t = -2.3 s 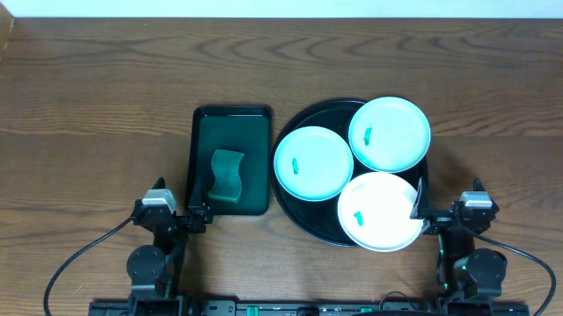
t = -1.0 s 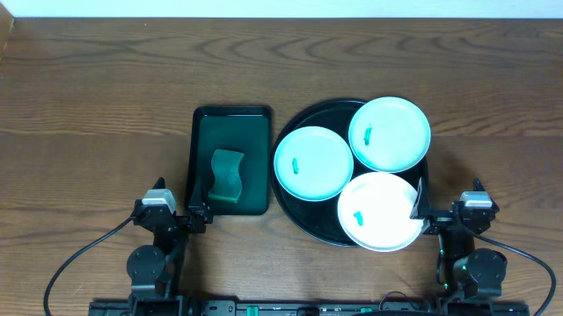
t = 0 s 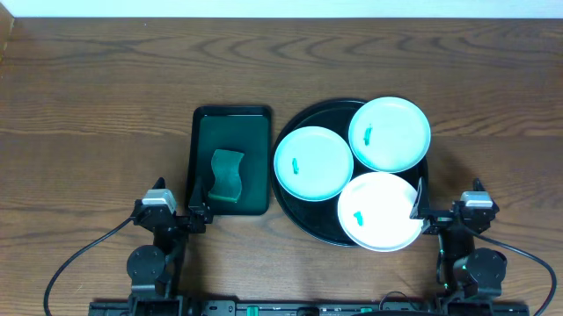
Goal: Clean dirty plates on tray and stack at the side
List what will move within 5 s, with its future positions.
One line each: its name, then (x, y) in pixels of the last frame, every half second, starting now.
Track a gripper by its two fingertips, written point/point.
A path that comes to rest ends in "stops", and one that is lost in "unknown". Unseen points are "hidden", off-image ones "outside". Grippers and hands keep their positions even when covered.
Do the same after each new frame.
robot's left gripper: (163, 180)/(199, 179) (165, 183)/(200, 182) (144, 175)/(186, 172) (145, 148)/(187, 141) (181, 151)/(184, 150) (191, 173)/(199, 171) (206, 166)/(221, 165) (204, 166)/(222, 164) (200, 166)/(227, 163) stops
robot's right gripper: (422, 179)/(472, 180) (416, 182)/(464, 182) (429, 169)/(482, 165) (411, 133)/(458, 134) (380, 138)/(397, 141) (358, 147)/(373, 148) (348, 158)/(356, 158) (345, 161)/(354, 160) (345, 162)/(354, 161) (349, 162)/(353, 162) (351, 162)/(353, 162)

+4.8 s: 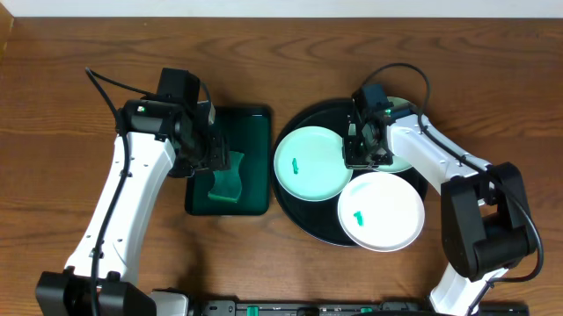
robot's left gripper: (200, 164)/(228, 161) (200, 164)/(228, 161) (198, 165)/(233, 160) (205, 162)/(226, 159) (214, 167)/(215, 167) (221, 167)/(224, 166) (209, 165)/(233, 162) (209, 164)/(233, 161) (212, 176)/(234, 173) (217, 165)/(236, 162) (216, 171)/(234, 168)

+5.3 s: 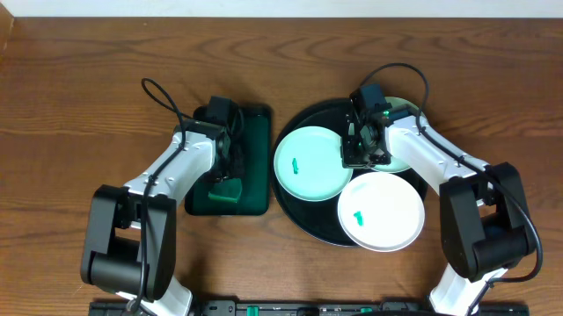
green sponge: (226, 176) (226, 176) (226, 176) (223, 166) (219, 157) (216, 148) (218, 146) (223, 151) (223, 148) (241, 145) (273, 140)
robot's left gripper: (217, 174)/(234, 171) (219, 174)/(232, 172) (219, 174)/(232, 171) (224, 172)/(226, 172) (216, 148)/(218, 148) (212, 142)/(214, 142) (213, 138)/(215, 137) (218, 147)/(221, 147) (220, 160)/(222, 159) (229, 134)/(231, 134) (272, 133)/(274, 132)

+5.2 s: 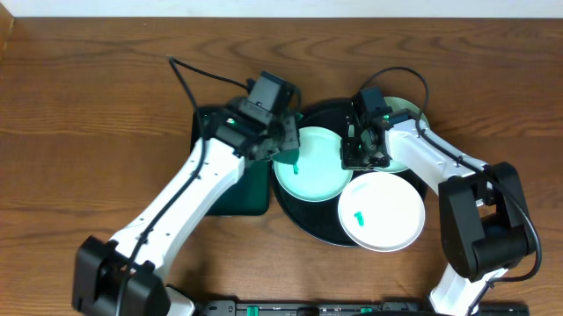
green sponge: (285, 138) (296, 152) (298, 161) (299, 162) (299, 162) (302, 162) (308, 160) (305, 149) (301, 147) stops
robot's left gripper: (283, 132)/(285, 131) (293, 150)/(295, 149) (292, 157)/(294, 157) (293, 158)/(295, 158) (294, 158)/(295, 158) (298, 159)/(299, 158) (310, 156)/(312, 156) (302, 140)/(304, 140) (297, 141)/(299, 140) stops

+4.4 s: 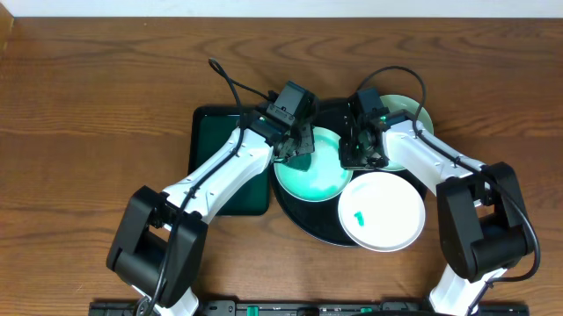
green sponge: (301, 147) (300, 147) (299, 147) (301, 151) (303, 158) (303, 159) (302, 157) (300, 155) (301, 157) (304, 160) (318, 159)
robot's left gripper: (297, 141)/(299, 141) (297, 141)/(299, 141) (296, 140)/(298, 140) (294, 145)/(296, 145) (300, 157)/(302, 157) (319, 164)/(320, 164) (311, 143)/(313, 143) (298, 149)/(300, 149) (292, 154)/(294, 154) (299, 159)/(301, 158) (319, 158)/(321, 158)

